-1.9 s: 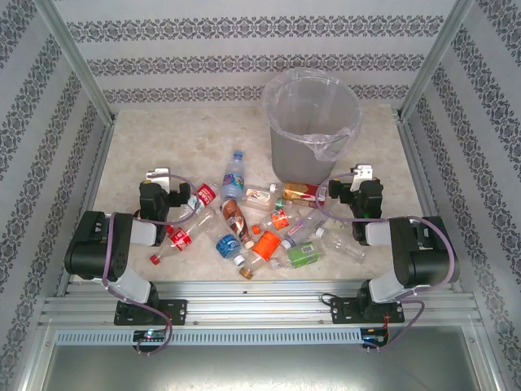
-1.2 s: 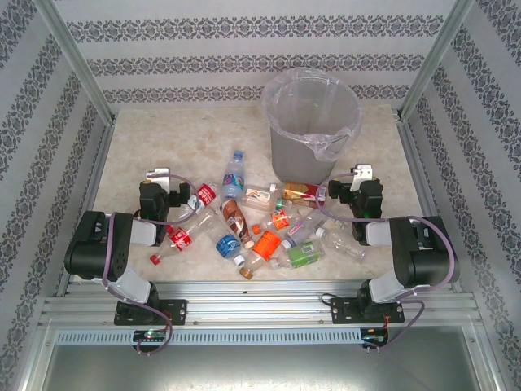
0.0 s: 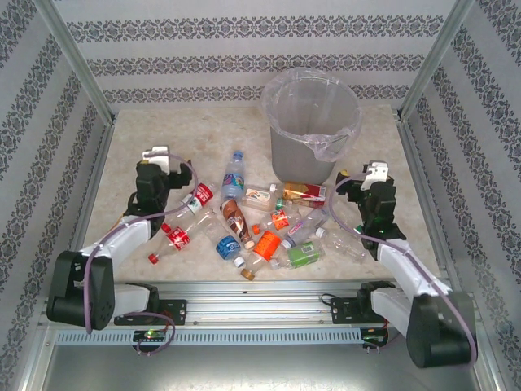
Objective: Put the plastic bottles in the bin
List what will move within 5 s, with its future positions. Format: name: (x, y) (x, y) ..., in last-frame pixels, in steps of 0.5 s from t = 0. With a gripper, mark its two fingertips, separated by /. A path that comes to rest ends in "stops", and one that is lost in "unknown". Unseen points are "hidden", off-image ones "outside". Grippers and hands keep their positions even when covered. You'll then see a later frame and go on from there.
clear bottle with green cap: (342, 219) (342, 219) (342, 219) (342, 219) (342, 219) (342, 219) (345, 217) (347, 216) (349, 215) (356, 209) (369, 181)
robot's left gripper: (153, 160)/(184, 160) (210, 138)/(239, 150) (251, 161)/(268, 183) (264, 182)/(278, 209) (262, 182)/(277, 208) (262, 181)/(277, 208) (261, 181)/(276, 207) (261, 180)/(276, 207) (261, 180)/(276, 207) (260, 179)/(276, 206) (253, 174)/(272, 200)
robot's right gripper: (345, 172)/(375, 174) (349, 181)/(377, 193) (349, 206)/(376, 224) (340, 215)/(368, 228) (337, 219)/(366, 228) (337, 219)/(366, 226) (340, 210)/(369, 218) (341, 207)/(368, 215) (340, 211)/(363, 217) (350, 209)/(366, 213) (365, 175)/(382, 180)

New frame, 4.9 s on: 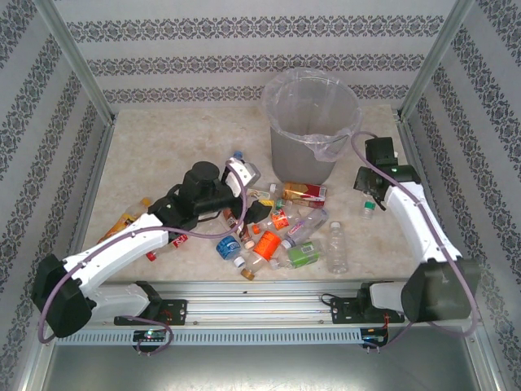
clear bottle with green cap: (370, 189) (364, 149) (332, 110) (320, 110) (313, 113) (312, 117) hidden hidden hidden hidden hidden
robot's left gripper: (255, 177)/(273, 202) (248, 169)/(267, 196) (235, 164)/(258, 188) (238, 163)/(260, 190) (242, 166)/(264, 191) (245, 167)/(266, 193) (246, 167)/(267, 193) (247, 168)/(267, 194) (247, 169)/(268, 195) (255, 176)/(271, 205) (265, 189)/(275, 221)
robot's right gripper: (364, 182)/(381, 187) (357, 138)/(377, 141) (324, 97)/(343, 96) (297, 98)/(314, 96) (300, 111)/(315, 112) (297, 125)/(312, 127) (295, 133)/(314, 135) (295, 125)/(317, 127) (306, 102)/(331, 105) (320, 140)/(347, 141) (332, 212)/(357, 216)

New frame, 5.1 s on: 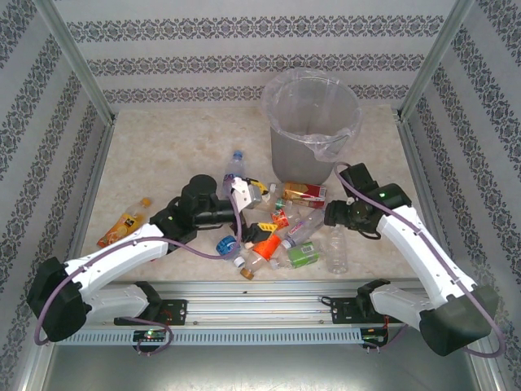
clear bottle with white cap: (337, 248) (337, 248) (335, 248) (337, 244) (347, 215) (355, 172) (347, 123) (331, 90) (322, 101) (318, 110) hidden
robot's left gripper: (268, 193)/(277, 226) (272, 202)/(280, 233) (272, 202)/(280, 233) (272, 202)/(280, 233) (273, 196)/(283, 227) (262, 187)/(278, 216) (250, 177)/(270, 204) (240, 168)/(262, 193) (239, 169)/(263, 194) stops
robot's right gripper: (332, 219)/(357, 223) (329, 234)/(353, 240) (323, 239)/(346, 245) (327, 238)/(345, 243) (340, 211)/(358, 216) (349, 162)/(368, 166) (336, 115)/(356, 116) (318, 82)/(337, 80) (309, 106)/(326, 105) (307, 123)/(326, 121) (306, 122)/(329, 120)

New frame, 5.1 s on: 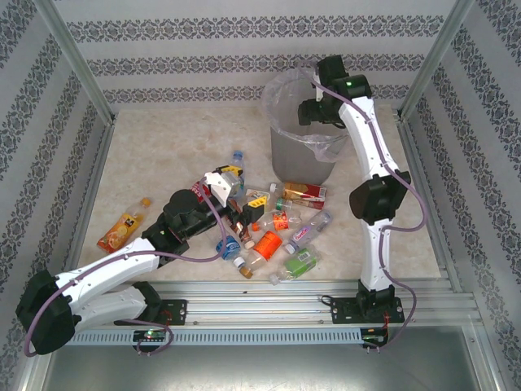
bottle with green label: (296, 266) (296, 266) (296, 266) (296, 266) (296, 266) (296, 266) (300, 270) (313, 266) (336, 246) (358, 210) (363, 152)
robot's left gripper: (243, 172)/(265, 196) (249, 177)/(269, 205) (254, 185)/(269, 216) (256, 211)/(264, 243) (257, 220)/(263, 252) (257, 220)/(263, 252) (257, 220)/(263, 252) (257, 220)/(263, 251) (258, 218)/(265, 249) (259, 210)/(270, 239) (248, 190)/(267, 214)
robot's right gripper: (307, 120)/(330, 118) (313, 103)/(339, 102) (317, 148)/(345, 151) (313, 203)/(341, 212) (302, 237)/(331, 250) (293, 250)/(319, 265) (293, 256)/(313, 270) (305, 252)/(318, 264) (337, 238)/(348, 251) (360, 194)/(372, 206) (364, 131)/(381, 138)

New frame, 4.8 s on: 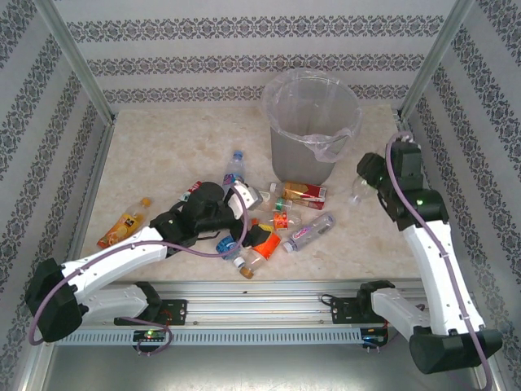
bottle with green label: (370, 177) (353, 115) (317, 99) hidden hidden hidden hidden hidden hidden hidden hidden
robot's left gripper: (256, 201)/(272, 227) (232, 179)/(256, 200) (224, 173)/(250, 193) (224, 173)/(250, 193) (225, 173)/(251, 193) (229, 169)/(256, 188) (211, 202)/(241, 210) (195, 234)/(225, 226) (201, 246)/(224, 232) (207, 241)/(226, 226) (209, 241)/(226, 227)
robot's right gripper: (367, 162)/(382, 171) (345, 95)/(364, 97) (305, 85)/(323, 84) (298, 115)/(315, 114) (292, 124)/(315, 124) (299, 113)/(325, 113) (305, 149)/(332, 146) (289, 208)/(313, 201) (287, 216)/(309, 210) stops

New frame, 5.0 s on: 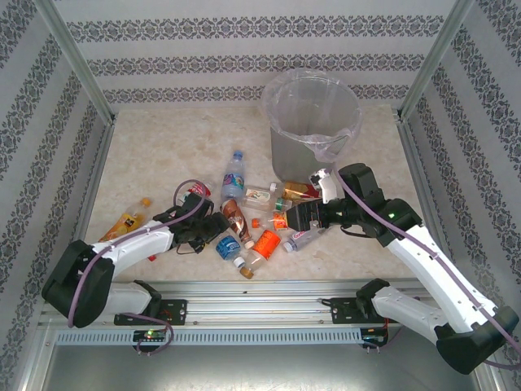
blue-label bottle with white cap: (224, 240) (222, 235) (229, 217) (238, 203) (242, 200) (243, 199) (256, 198) (270, 195) (282, 189) (298, 157) (314, 119)
robot's left gripper: (209, 241)/(226, 227) (209, 237)/(223, 226) (221, 202)/(234, 193) (234, 194)/(245, 185) (238, 193)/(248, 184) (239, 192)/(249, 182) (236, 189)/(254, 176) (230, 175)/(245, 170) (230, 194)/(246, 198) (235, 202)/(252, 210) (238, 205)/(254, 218)
robot's right gripper: (285, 217)/(307, 212) (284, 221)/(305, 216) (272, 217)/(290, 215) (248, 215)/(266, 215) (240, 210)/(257, 211) (240, 208)/(253, 209) (247, 206)/(259, 206) (270, 207)/(282, 206) (280, 198)/(291, 196) (302, 160)/(316, 159) (311, 122)/(327, 124)

